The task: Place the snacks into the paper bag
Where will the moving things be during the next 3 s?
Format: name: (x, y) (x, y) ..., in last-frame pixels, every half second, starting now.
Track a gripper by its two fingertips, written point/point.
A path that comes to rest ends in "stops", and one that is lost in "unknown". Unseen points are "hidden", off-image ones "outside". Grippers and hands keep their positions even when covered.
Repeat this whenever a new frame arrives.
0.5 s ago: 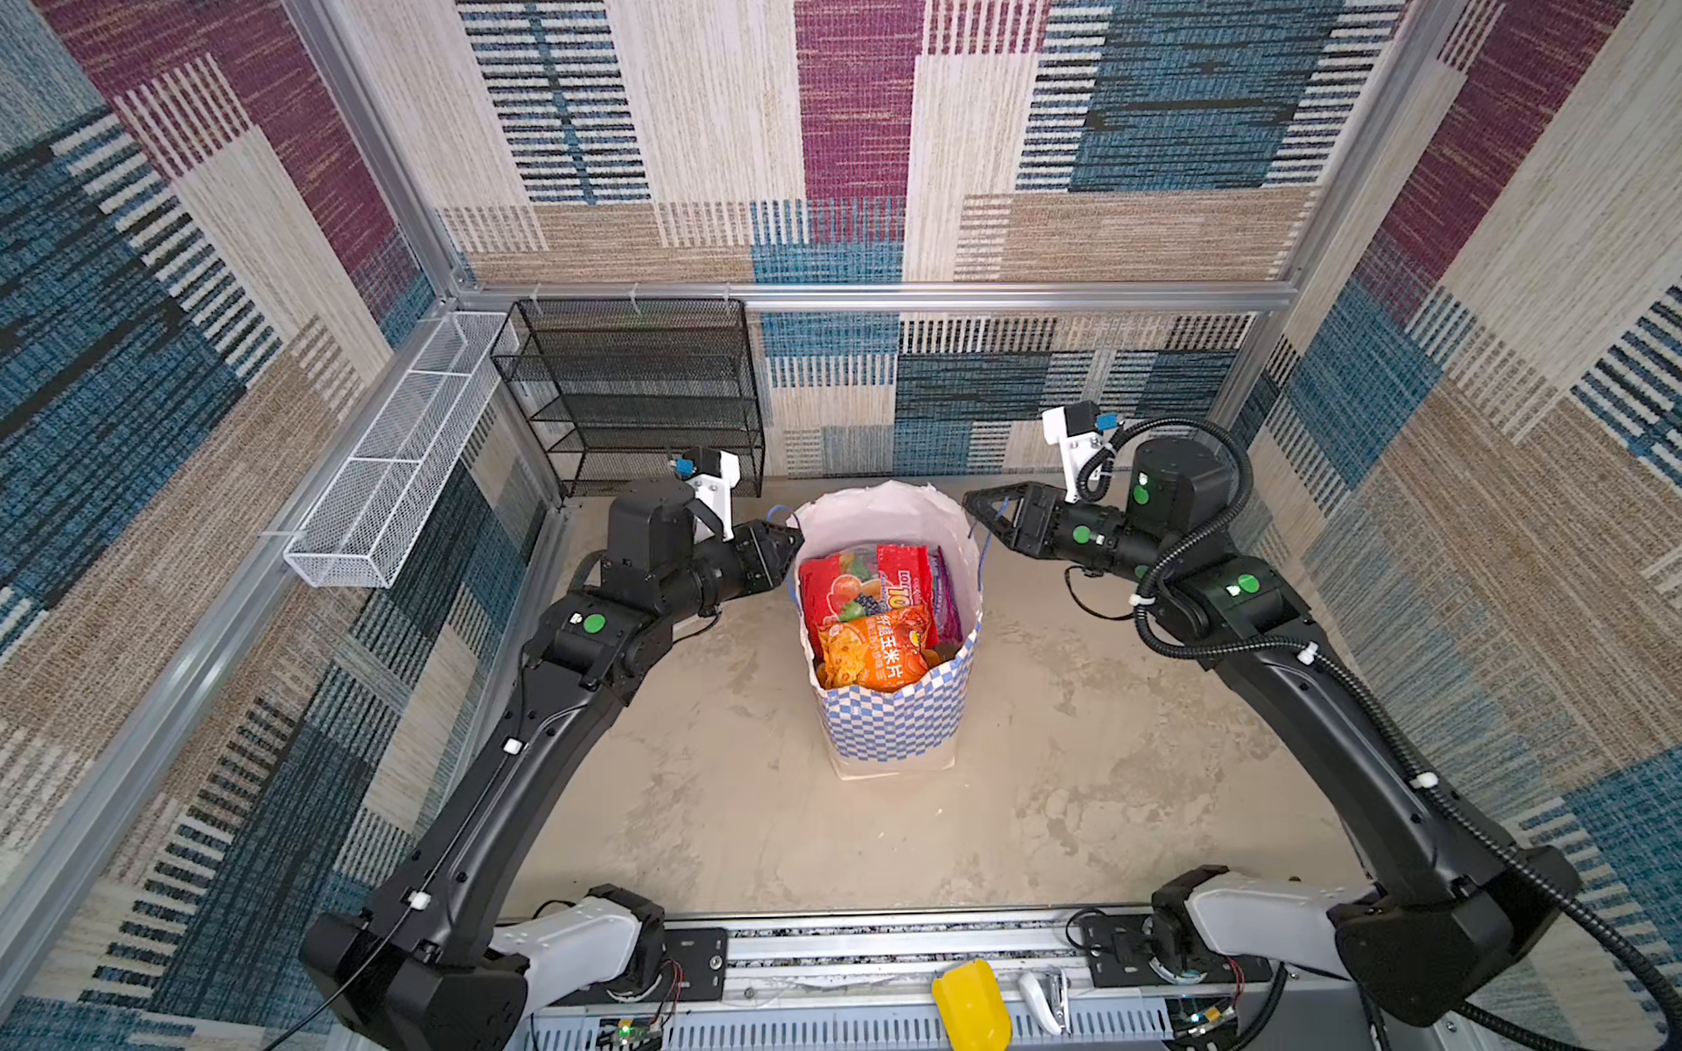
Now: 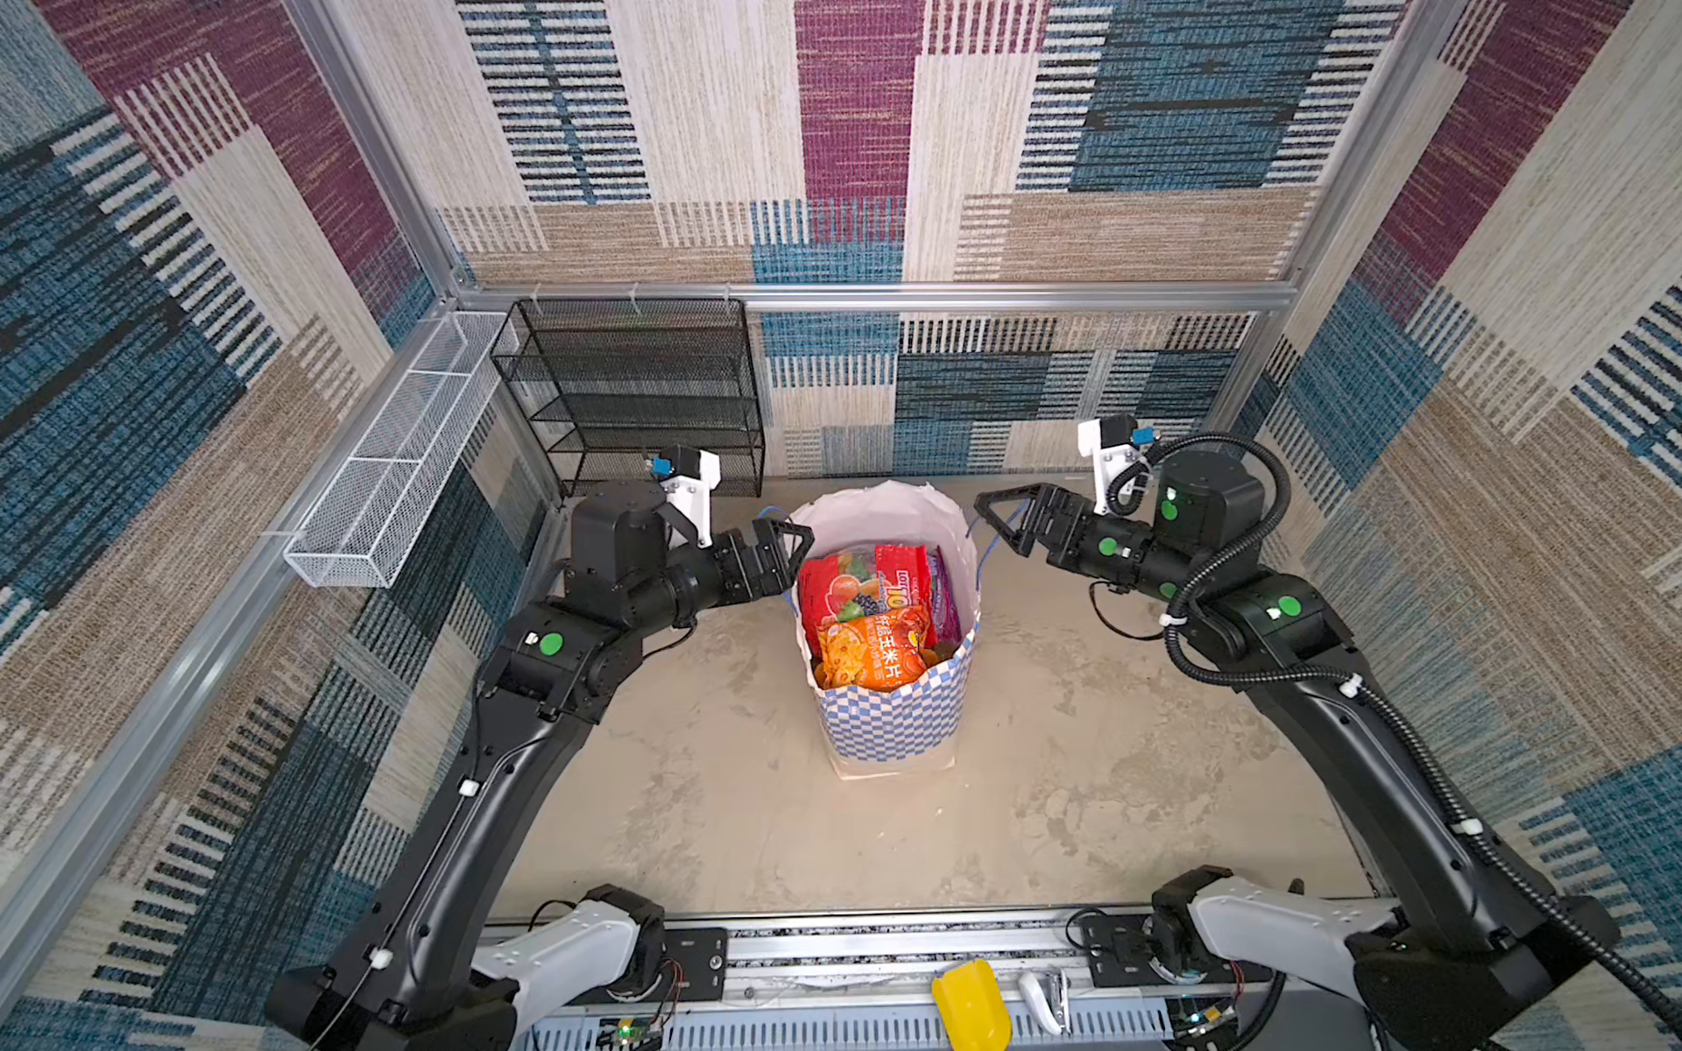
robot's left gripper: (747, 549)/(810, 535) (624, 593)/(706, 572) (574, 664)/(642, 620) (568, 678)/(632, 638) (585, 665)/(651, 639) (603, 641)/(670, 624) (612, 641)/(678, 628)
robot's right gripper: (979, 502)/(1022, 518) (1068, 477)/(1131, 498) (1138, 537)/(1190, 575) (1136, 597)/(1196, 626) (1131, 622)/(1198, 641) (1092, 617)/(1157, 618) (1077, 612)/(1140, 607)

